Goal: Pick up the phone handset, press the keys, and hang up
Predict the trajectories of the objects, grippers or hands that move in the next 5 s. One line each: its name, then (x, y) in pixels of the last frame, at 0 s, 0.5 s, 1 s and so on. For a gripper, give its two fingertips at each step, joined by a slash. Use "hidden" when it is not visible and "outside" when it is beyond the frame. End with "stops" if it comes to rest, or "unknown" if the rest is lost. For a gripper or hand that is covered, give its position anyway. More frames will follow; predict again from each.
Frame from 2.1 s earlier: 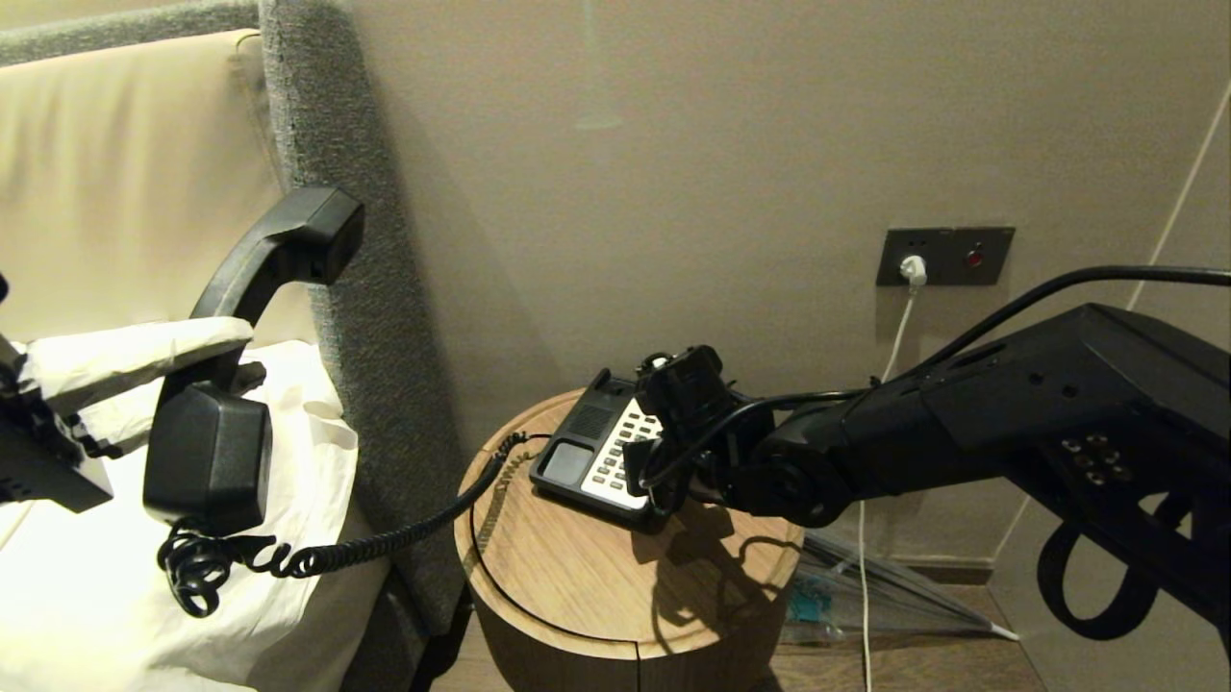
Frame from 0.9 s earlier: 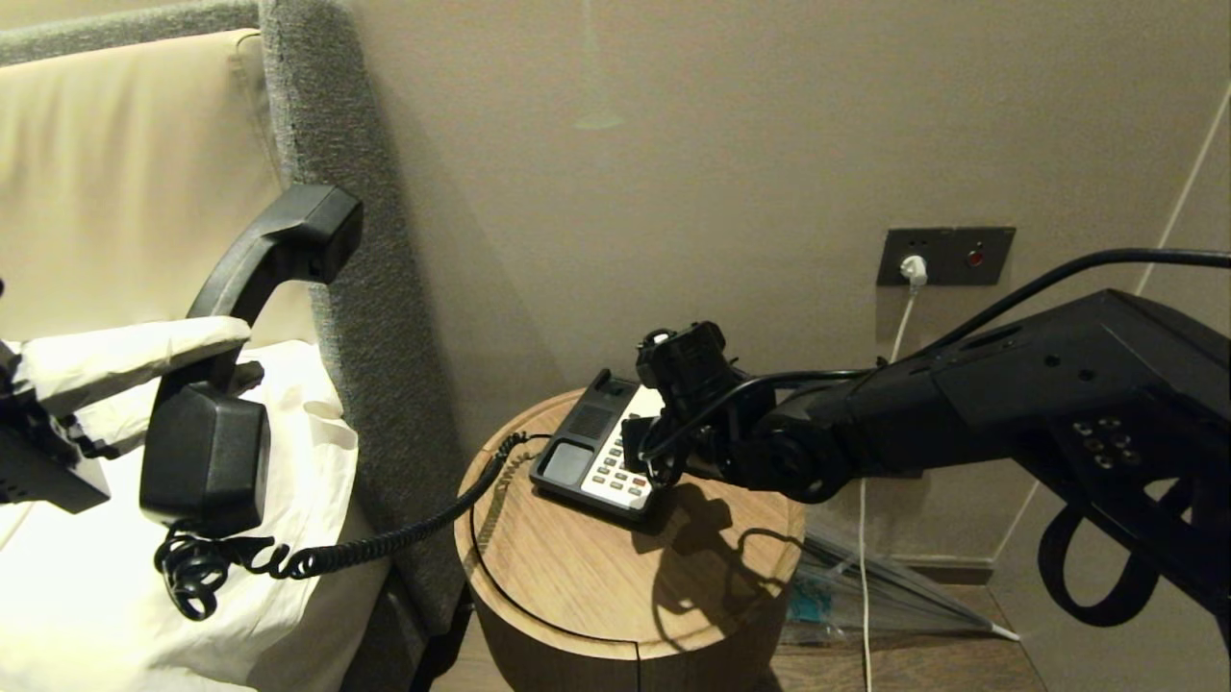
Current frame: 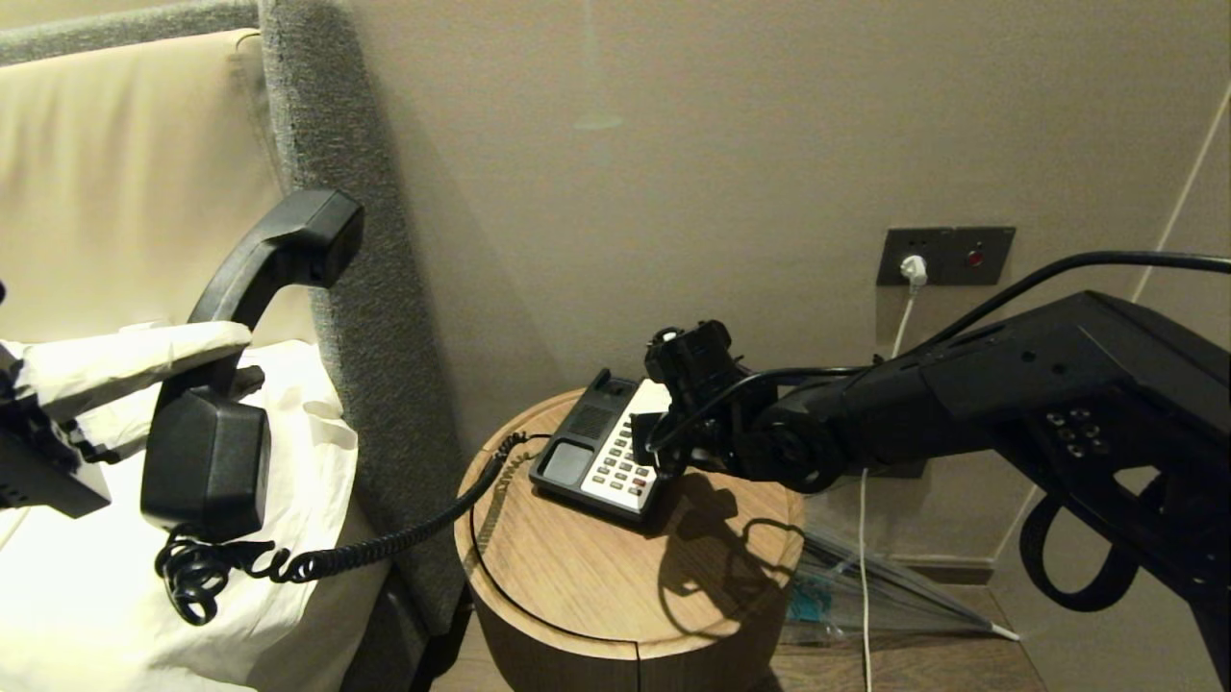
robot's right gripper: (662, 427)/(664, 427) (663, 431)/(665, 431) (663, 435)/(664, 434) (663, 436)/(665, 436) (662, 425)/(664, 424) (661, 441)/(663, 441) (657, 447)/(659, 447) (658, 451)/(660, 450) (655, 455)/(657, 454) (653, 461)/(655, 461) (651, 467)/(653, 467)

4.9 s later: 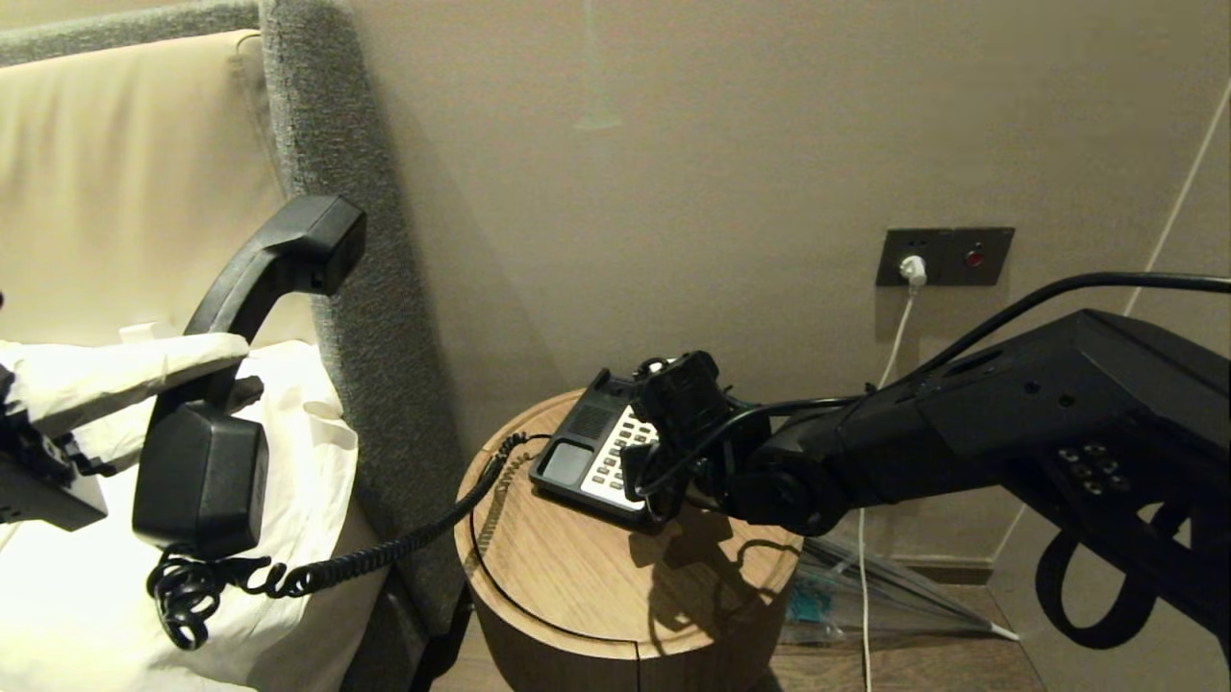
robot's right gripper: (651, 466)/(653, 466) (650, 459)/(652, 459) (636, 430)/(638, 429) (638, 429)/(640, 429) (642, 433)/(644, 433) (643, 438)/(644, 438) (644, 439)/(645, 438) (644, 442)/(645, 442) (641, 427)/(643, 427) (641, 447)/(643, 446) (637, 453)/(639, 453)

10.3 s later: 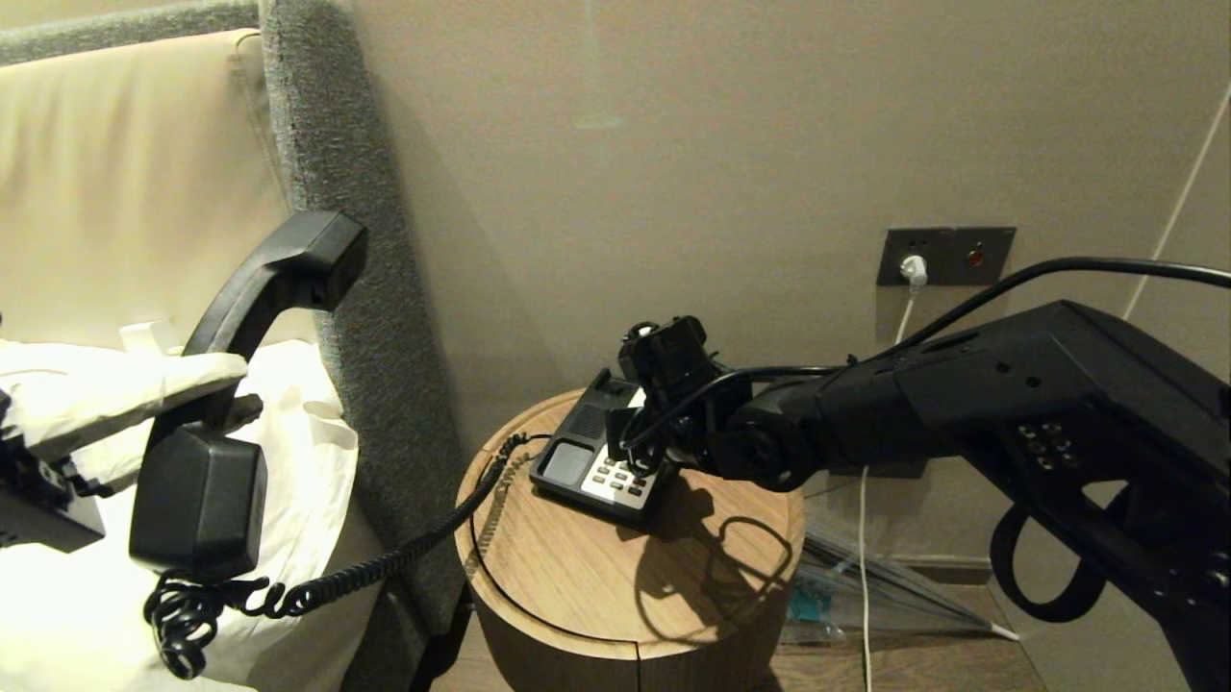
robot's right gripper: (638, 421)/(640, 421) (643, 423)/(645, 423) (647, 426)/(648, 426) (648, 430)/(649, 429) (647, 432)/(649, 432) (649, 423)/(651, 423) (657, 428)/(659, 428) (660, 437)/(662, 437) (660, 438)/(662, 438) (660, 442)/(662, 442) (663, 447)/(665, 447)

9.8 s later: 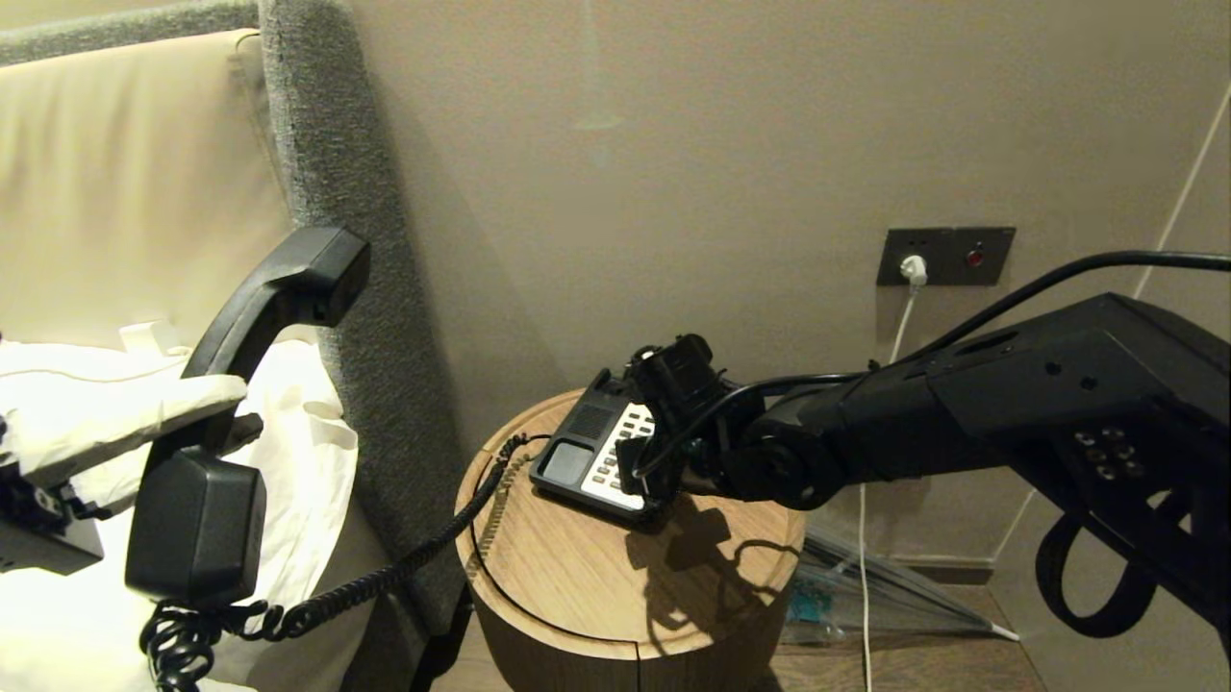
black phone handset: (237, 415) (237, 415) (237, 415) (237, 415) (237, 415) (237, 415) (237, 416) (235, 417) (232, 415) (235, 404) (244, 383)
robot's right gripper: (648, 453)/(650, 453) (645, 462)/(647, 462) (647, 470)/(649, 470) (647, 473)/(648, 473) (644, 480)/(646, 480) (644, 484)/(646, 483) (644, 488)/(646, 487) (643, 466)/(644, 466) (643, 453)/(644, 453) (659, 424)/(661, 424) (710, 392)/(712, 392)

